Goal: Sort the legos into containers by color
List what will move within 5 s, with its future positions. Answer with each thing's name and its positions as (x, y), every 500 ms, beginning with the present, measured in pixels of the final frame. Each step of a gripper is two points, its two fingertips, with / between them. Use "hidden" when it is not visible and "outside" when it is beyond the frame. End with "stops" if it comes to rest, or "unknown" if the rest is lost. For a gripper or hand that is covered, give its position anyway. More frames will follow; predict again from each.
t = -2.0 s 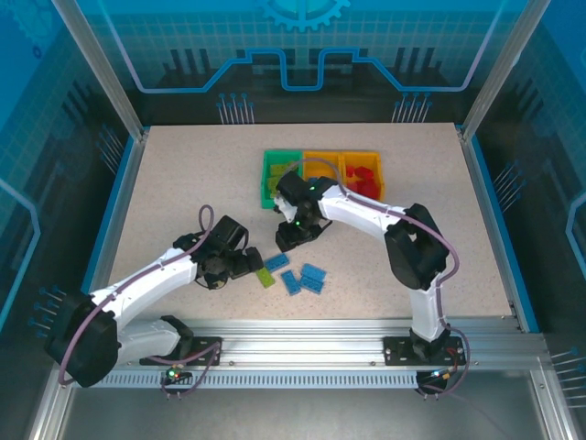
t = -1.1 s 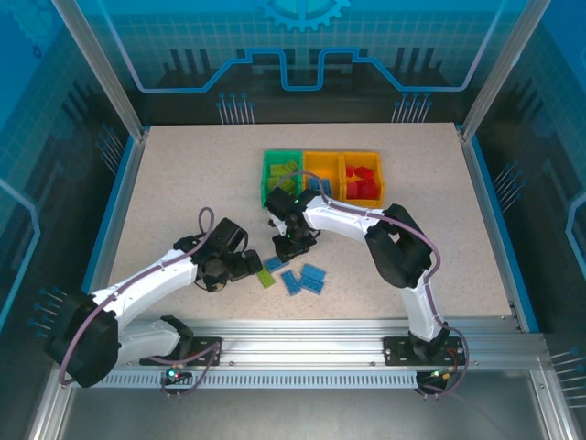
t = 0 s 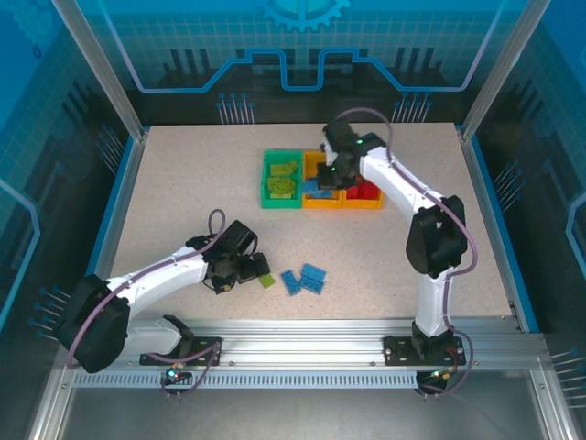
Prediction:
blue lego brick: (324, 187) (325, 173) (325, 177) (326, 180) stops
lime green lego brick: (265, 276) (265, 276) (262, 278) (259, 279) (261, 265) (271, 225) (277, 202) (282, 191) (287, 180) stops
robot's left gripper: (231, 284)/(261, 272) (240, 286)/(268, 272) (245, 282)/(271, 270) (246, 281)/(266, 273) (249, 278)/(260, 274) (258, 248)/(267, 244) (276, 172)/(286, 169) (276, 170)/(291, 167) (266, 177)/(286, 172) (252, 194)/(273, 188) (245, 233)/(269, 227)
robot's right gripper: (323, 187)/(323, 187) (335, 174)/(337, 175) (327, 172)/(343, 176) (322, 184)/(341, 185) (339, 207)/(358, 207) (323, 256)/(341, 247) (312, 283)/(330, 270) (309, 297)/(326, 284) (306, 292)/(317, 283) (313, 278)/(319, 273) (336, 209)/(344, 208)

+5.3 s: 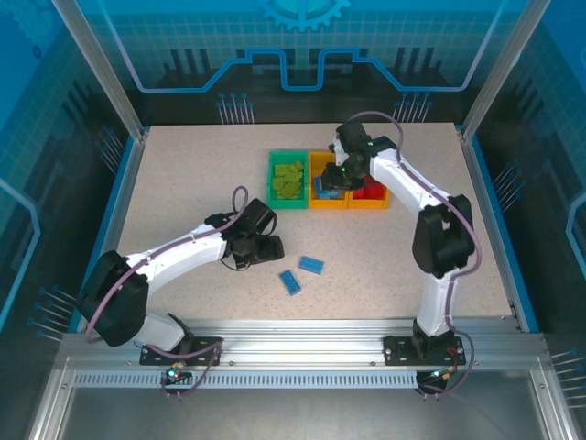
blue lego brick: (290, 282) (292, 281) (294, 280) (296, 279) (294, 279) (290, 268) (295, 210) (319, 160) (319, 184) stops
robot's left gripper: (253, 260)/(276, 254) (262, 277)/(287, 269) (272, 291)/(295, 283) (278, 285)/(301, 276) (284, 283)/(303, 276) (285, 279)/(295, 276) (294, 197)/(303, 194) (315, 159)/(323, 158) (304, 173)/(329, 171) (298, 177)/(327, 176) (287, 176)/(318, 176)
robot's right gripper: (326, 187)/(334, 187) (319, 179)/(337, 182) (320, 186)/(339, 187) (327, 198)/(347, 199) (331, 200)/(351, 201) (337, 209)/(358, 208) (332, 250)/(351, 242) (321, 264)/(341, 252) (312, 277)/(330, 261) (301, 275)/(313, 257) (308, 271)/(311, 266)

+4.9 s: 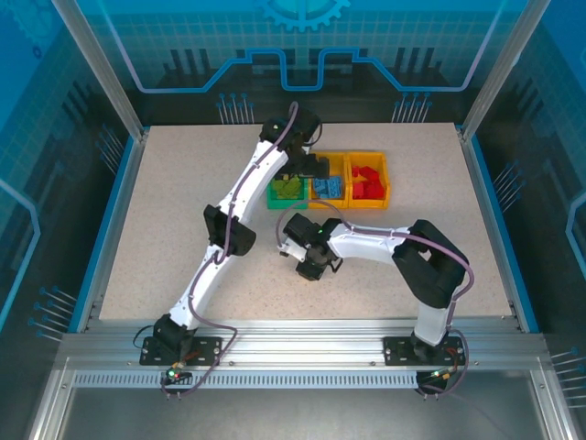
blue lego brick: (326, 182) hidden hidden (326, 184) (350, 175) stops
lime green lego brick: (288, 180) (288, 180) (288, 180) (288, 180) (311, 180) stops
blue lego brick: (320, 185) hidden hidden (321, 187) (343, 180) stops
blue lego brick: hidden hidden (317, 192) (327, 182) (343, 171) stops
blue lego brick: (333, 187) hidden (333, 188) (333, 188) (358, 180) stops
green bin with green legos: (287, 180) (287, 180) (287, 180) (287, 180) (312, 180) stops
yellow bin with blue legos: (328, 180) (328, 180) (328, 180) (328, 180) (351, 174) stops
yellow bin with red legos: (368, 180) (368, 180) (368, 180) (368, 180) (387, 168) stops
robot's left gripper: (289, 179)/(320, 178) (281, 162)/(314, 161) (264, 142)/(297, 137) (265, 143)/(297, 137) (274, 165)/(307, 163) (274, 166)/(307, 164) (281, 168)/(315, 169) (276, 164)/(310, 165) (262, 154)/(296, 154) (260, 153)/(294, 153) (252, 152)/(287, 152)
robot's right gripper: (308, 272)/(311, 267) (318, 208)/(324, 204) (308, 193)/(314, 190) (320, 181)/(326, 180) (340, 165)/(346, 165) (335, 166)/(347, 166) (344, 170)/(369, 169) (387, 213)/(417, 210) (381, 209)/(412, 206) stops

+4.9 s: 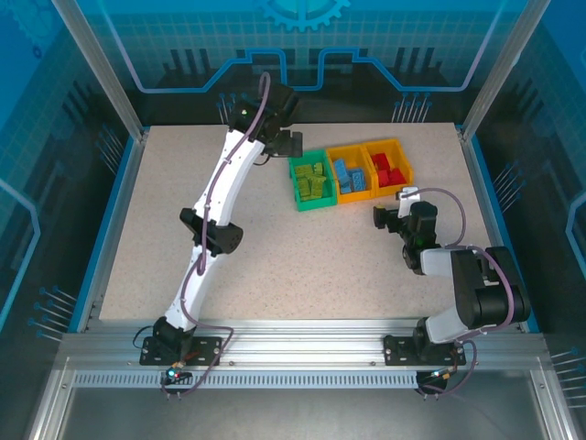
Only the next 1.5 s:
robot's left gripper: (256, 151)/(290, 151) (205, 196)/(239, 197) (185, 211)/(217, 208) (187, 208)/(218, 207)

